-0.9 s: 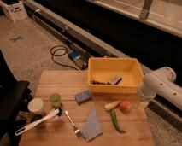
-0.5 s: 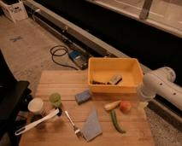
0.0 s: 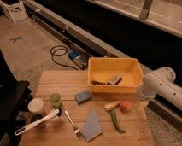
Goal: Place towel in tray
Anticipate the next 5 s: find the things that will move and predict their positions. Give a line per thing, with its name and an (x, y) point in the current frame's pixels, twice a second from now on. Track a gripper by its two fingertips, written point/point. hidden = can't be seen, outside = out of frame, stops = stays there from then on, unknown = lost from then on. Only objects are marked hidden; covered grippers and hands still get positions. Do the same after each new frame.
robot's right gripper: (139, 110)/(135, 91) (139, 110)/(135, 91) (139, 110)/(135, 91) (139, 110)/(134, 91) (127, 113)/(117, 94) (114, 124)/(98, 108) (111, 125)/(94, 110) (97, 128)/(79, 116) (93, 130)/(76, 120) (100, 130)/(83, 120) (98, 131)/(81, 121)

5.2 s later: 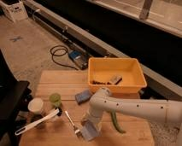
grey folded towel: (90, 128) (90, 129) (93, 123) (98, 115) (108, 98) (111, 94) (114, 87) (119, 72) (123, 72) (119, 77) (120, 78)
robot's right gripper: (96, 132)/(82, 123) (92, 128)/(88, 126) (91, 126)/(89, 126) (99, 113)/(98, 112) (113, 94)/(112, 93) (113, 94)/(112, 92) (116, 85)/(115, 84) (123, 70)/(123, 68) (127, 72)/(127, 71) (122, 79)/(120, 74) (125, 85)/(122, 71)

